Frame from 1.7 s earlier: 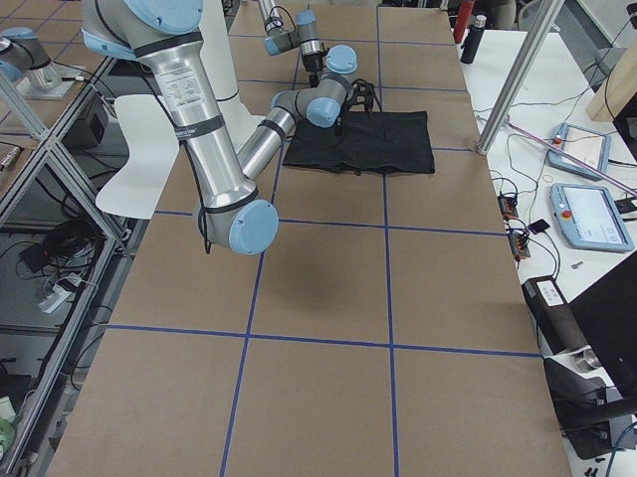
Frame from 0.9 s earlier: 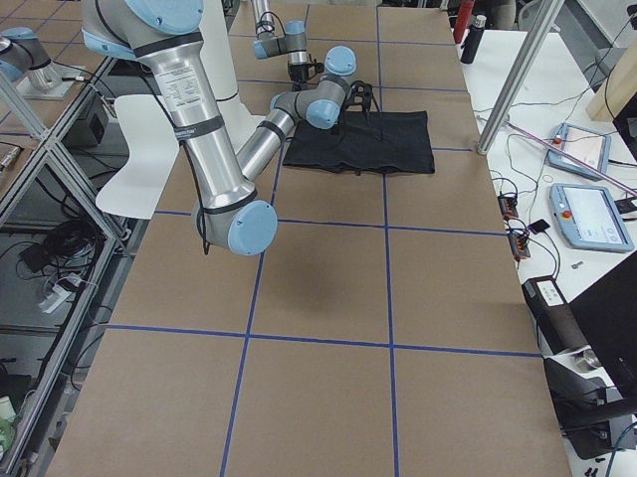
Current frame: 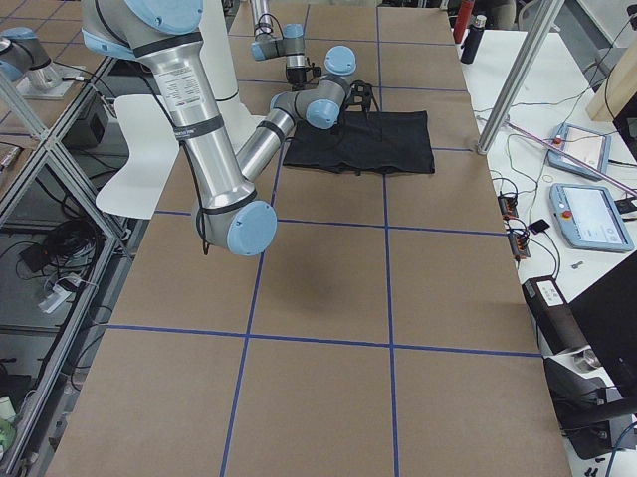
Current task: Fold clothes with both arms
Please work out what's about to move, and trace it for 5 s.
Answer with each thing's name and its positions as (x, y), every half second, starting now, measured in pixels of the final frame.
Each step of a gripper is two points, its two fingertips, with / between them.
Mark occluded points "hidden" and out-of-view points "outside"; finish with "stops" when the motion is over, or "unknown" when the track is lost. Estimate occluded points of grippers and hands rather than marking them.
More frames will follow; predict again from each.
robot's right gripper: (336, 109)/(335, 132) (336, 109)/(334, 132) (336, 110)/(334, 133) (336, 112)/(333, 135) (326, 115)/(321, 136) (308, 124)/(301, 144) (299, 141)/(292, 159) (299, 148)/(292, 165) stops

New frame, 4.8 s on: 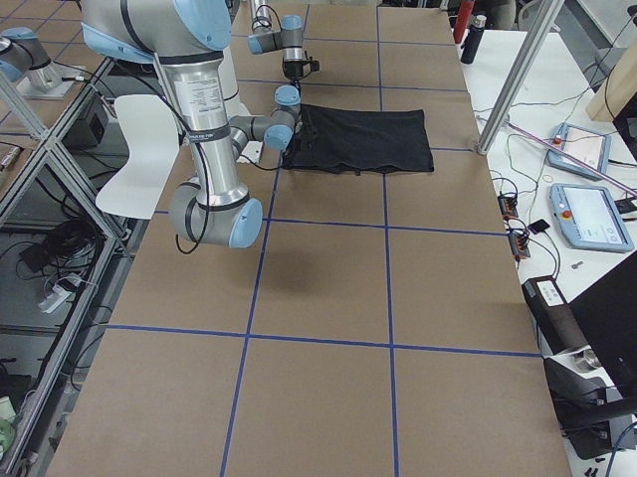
black garment: (358, 140) (358, 140) (358, 140) (358, 140) (358, 140) (358, 140) (358, 140) (354, 140) (350, 139) (344, 140) (338, 140)
robot's left gripper: (295, 111)/(296, 111) (296, 111)/(296, 111) (296, 111)/(296, 111) (296, 111)/(296, 111) (296, 111)/(296, 111) (296, 111)/(296, 111) (296, 111)/(296, 111) (295, 110)/(296, 110) (291, 101)/(291, 101) (281, 96)/(281, 97) (277, 92)/(277, 92)
robot's right gripper: (297, 151)/(290, 167) (297, 152)/(290, 167) (296, 153)/(289, 168) (295, 154)/(288, 169) (294, 157)/(290, 167) (293, 158)/(290, 164) (293, 160)/(293, 161) (292, 153)/(292, 153) (281, 148)/(281, 149) (264, 145)/(263, 146) (262, 140)/(262, 140)

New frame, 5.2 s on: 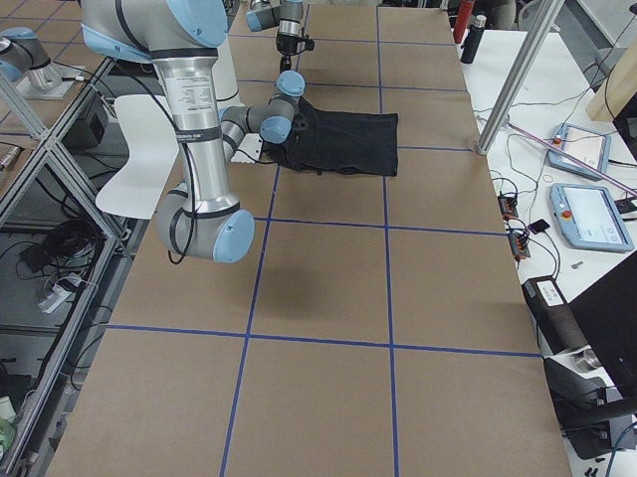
black garment: (335, 140) (346, 140) (357, 140) (361, 141) stops
robot's left gripper: (286, 87)/(286, 87) (325, 82)/(325, 82) (369, 84)/(369, 84) (387, 93)/(387, 93) (389, 97)/(393, 98) (389, 92)/(397, 94) (389, 85)/(398, 87) (384, 80)/(391, 82) stops
robot's right gripper: (271, 138)/(271, 139) (310, 129)/(309, 130) (350, 136)/(350, 136) (375, 146)/(375, 146) (384, 146)/(381, 151) (393, 142)/(384, 160) (384, 129)/(379, 150) (364, 131)/(366, 151) (355, 135)/(357, 151) (353, 143)/(354, 145) (359, 145)/(359, 145)

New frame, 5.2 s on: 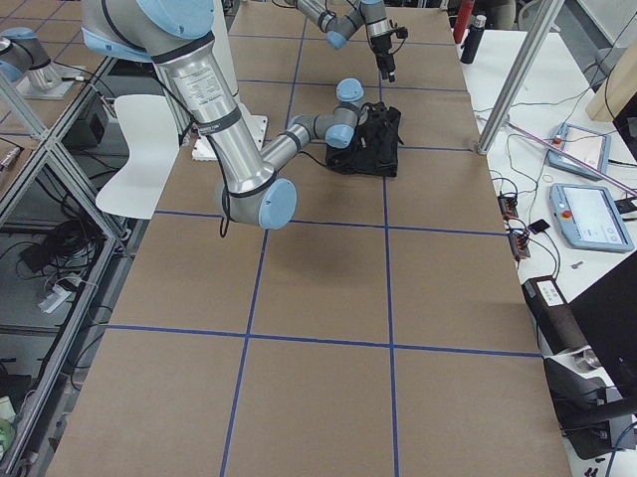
robot's left gripper: (385, 80)/(391, 82) (385, 79)/(391, 82) (385, 79)/(391, 82) (384, 79)/(391, 82) (384, 79)/(391, 82) (384, 80)/(391, 82) (384, 80)/(391, 82) (385, 80)/(391, 82) (385, 80)/(391, 82) (388, 74)/(394, 76) (393, 49)/(395, 53)
robot's right gripper: (364, 145)/(364, 145) (359, 138)/(359, 139) (350, 127)/(355, 141) (345, 128)/(349, 140) (343, 132)/(347, 141) (350, 136)/(350, 136) (366, 137)/(366, 137) (383, 157)/(383, 157) (386, 157)/(390, 165) (394, 142)/(400, 160) (402, 147)/(410, 166)

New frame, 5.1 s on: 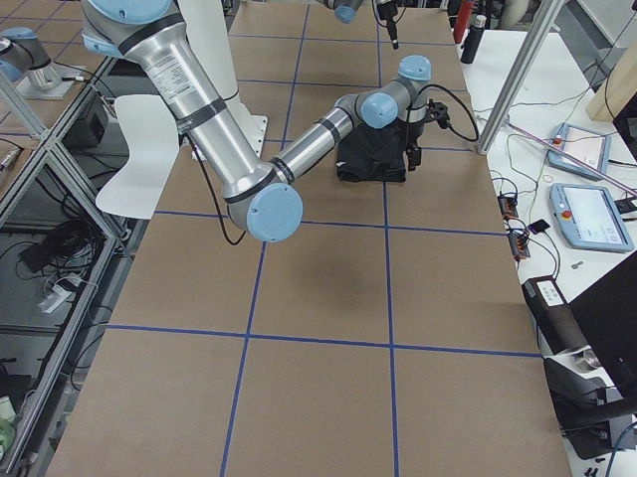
robot's left gripper: (394, 46)/(395, 50) (395, 14)/(392, 22) outside/(383, 3) outside/(374, 5) outside/(364, 3) outside stops
robot's right gripper: (402, 150)/(411, 169) (390, 179)/(398, 202) (375, 226)/(377, 253) (350, 271)/(350, 302) (338, 281)/(334, 314) (334, 286)/(330, 319) (334, 288)/(329, 322) (330, 293)/(327, 328) (330, 296)/(327, 331) stops

